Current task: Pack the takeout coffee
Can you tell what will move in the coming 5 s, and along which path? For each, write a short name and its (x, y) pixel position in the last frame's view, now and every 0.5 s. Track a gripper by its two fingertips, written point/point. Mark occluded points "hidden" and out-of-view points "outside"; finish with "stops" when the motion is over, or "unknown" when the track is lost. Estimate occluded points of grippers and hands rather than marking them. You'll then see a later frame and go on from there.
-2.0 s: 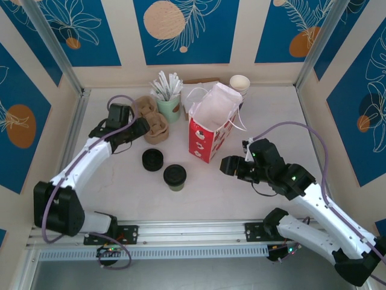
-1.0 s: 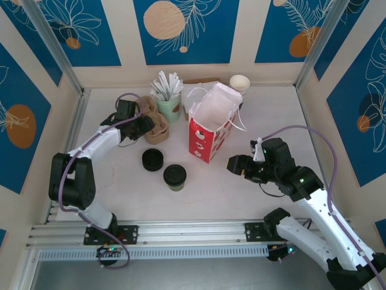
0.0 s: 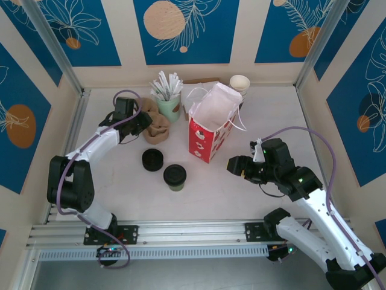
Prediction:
brown pulp cup carrier: (151, 118) (148, 112) (152, 118) (155, 123) (158, 129) (165, 134) (168, 135) (179, 130) (189, 133) (199, 137) (206, 140)
robot's left gripper: (147, 122)/(149, 120) (144, 114)/(144, 114) (128, 102)/(128, 102) (141, 134)/(141, 134) (144, 144)/(144, 144) (149, 149)/(149, 149) (152, 150)/(152, 150) (155, 143)/(159, 145) (166, 112)/(175, 123) (199, 122)/(203, 141) (205, 128)/(207, 146)
robot's right gripper: (227, 165)/(238, 170) (228, 164)/(238, 168) (226, 157)/(234, 159) (210, 153)/(213, 149) (191, 164)/(192, 156) (183, 163)/(185, 155) (182, 159)/(183, 156) (193, 153)/(193, 153) (221, 148)/(221, 148) (219, 156)/(219, 156) (215, 156)/(215, 156)

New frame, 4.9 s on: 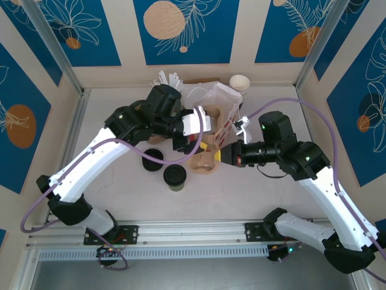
brown pulp cup carrier: (206, 140) (205, 139) (203, 139) (202, 136) (201, 131) (199, 127) (204, 127) (213, 131) (220, 135) (219, 143) (218, 147)
red paper bag: (214, 123) (214, 123) (214, 123) (214, 123) (214, 123) (214, 123) (216, 128) (218, 138) (220, 148) (220, 154) (220, 156)
robot's left gripper: (204, 126)/(206, 146) (205, 130)/(206, 145) (205, 134)/(205, 144) (205, 133)/(206, 140) (200, 125)/(202, 132) (199, 121)/(201, 129) (201, 119)/(202, 127) (210, 119)/(212, 128) (222, 129)/(223, 136) (219, 142)/(221, 148) (219, 142)/(220, 148)
robot's right gripper: (216, 157)/(216, 157) (213, 155)/(213, 155) (213, 154)/(213, 154) (216, 150)/(220, 151) (235, 124)/(249, 129) (228, 114)/(242, 120) (230, 117)/(230, 117) (236, 121)/(236, 121) (237, 141)/(237, 141) (236, 147)/(236, 147) (235, 148)/(236, 148)

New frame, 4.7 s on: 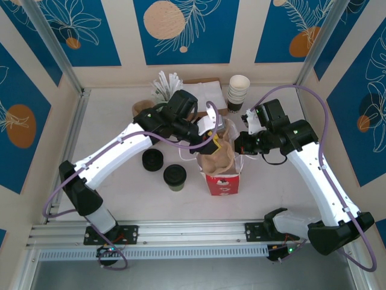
brown pulp cup carrier: (218, 146) (218, 148) (219, 146) (223, 140) (224, 140) (224, 140) (224, 139) (225, 139) (224, 140) stops
red paper bag: (220, 155) (220, 156) (222, 155) (227, 150) stops
robot's left gripper: (218, 142)/(219, 148) (219, 145)/(220, 150) (219, 143)/(221, 148) (222, 137)/(225, 142) (221, 137)/(225, 141) (221, 137)/(225, 141) (221, 137)/(225, 141) (221, 136)/(225, 140) (221, 138)/(224, 142) (220, 141)/(223, 146) (221, 142)/(224, 147)
robot's right gripper: (236, 147)/(236, 147) (232, 148)/(239, 148) (243, 141)/(256, 143) (243, 167)/(252, 172) (239, 162)/(247, 168) (239, 159)/(246, 166) (238, 159)/(244, 165) (240, 161)/(242, 163) (239, 165)/(240, 166) (238, 163)/(241, 165) (245, 155)/(251, 161)

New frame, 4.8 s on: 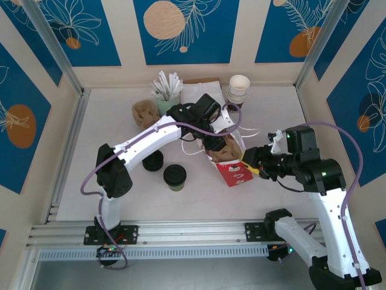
brown pulp cup carrier: (222, 141) (226, 145) (230, 148) (235, 151) (239, 153) (243, 154) (245, 156) (245, 156) (244, 158) (240, 157) (233, 154)
red paper bag: (227, 149) (230, 150) (233, 151) (236, 153) (239, 154) (242, 155) (243, 156) (244, 156) (243, 157) (240, 156) (235, 152)
robot's left gripper: (220, 142)/(223, 147) (224, 144)/(227, 149) (229, 145)/(232, 151) (236, 150)/(239, 156) (242, 153)/(245, 160) (244, 158)/(247, 166) (246, 160)/(248, 168) (246, 161)/(249, 171) (246, 155)/(250, 171) (246, 141)/(251, 159) (236, 126)/(246, 144)
robot's right gripper: (241, 158)/(246, 164) (246, 148)/(254, 154) (246, 141)/(255, 146) (255, 144)/(258, 146) (262, 148)/(264, 148) (264, 149)/(265, 149) (266, 150)/(267, 151) (267, 150)/(268, 151) (267, 150)/(268, 151) (261, 151)/(261, 151) (251, 149)/(255, 151)

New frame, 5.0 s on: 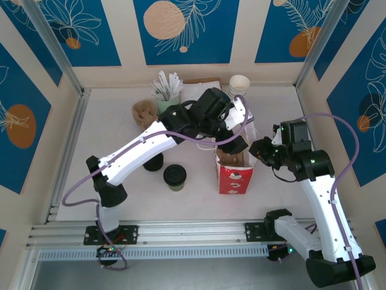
brown pulp cup carrier: (233, 154) (233, 154) (234, 154) (234, 154) (234, 154) (234, 154) (234, 155) (233, 157) (232, 159) (231, 160) (225, 162)
red paper bag: (235, 152) (237, 151) (240, 150) (241, 149) (241, 149) (241, 149) (239, 148) (235, 149) (233, 152) (230, 155) (226, 155)
robot's left gripper: (236, 126)/(245, 144) (211, 120)/(225, 137) (198, 120)/(213, 137) (193, 120)/(208, 138) (192, 119)/(207, 137) (190, 120)/(205, 138) (190, 121)/(205, 139) (188, 121)/(203, 138) (188, 121)/(204, 139) (186, 122)/(202, 139) (183, 123)/(199, 139)
robot's right gripper: (251, 149)/(255, 151) (258, 131)/(274, 138) (258, 115)/(276, 119) (268, 134)/(289, 140) (259, 116)/(275, 121) (247, 115)/(261, 116) (247, 118)/(251, 119) (249, 120)/(250, 120) (248, 127)/(248, 127) (247, 129)/(247, 129) (251, 130)/(251, 131)

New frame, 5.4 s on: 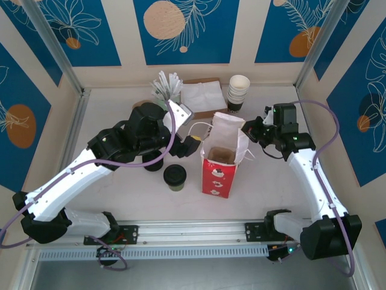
robot's left gripper: (181, 121)/(198, 138) (179, 123)/(196, 139) (171, 133)/(189, 147) (159, 149)/(178, 158) (160, 169)/(179, 176) (162, 171)/(182, 178) (165, 170)/(184, 177) stops
robot's right gripper: (243, 128)/(243, 128) (238, 127)/(241, 130) (252, 116)/(262, 122) (247, 113)/(258, 114) (241, 122)/(250, 126) (240, 123)/(248, 127) (239, 123)/(247, 128) stops

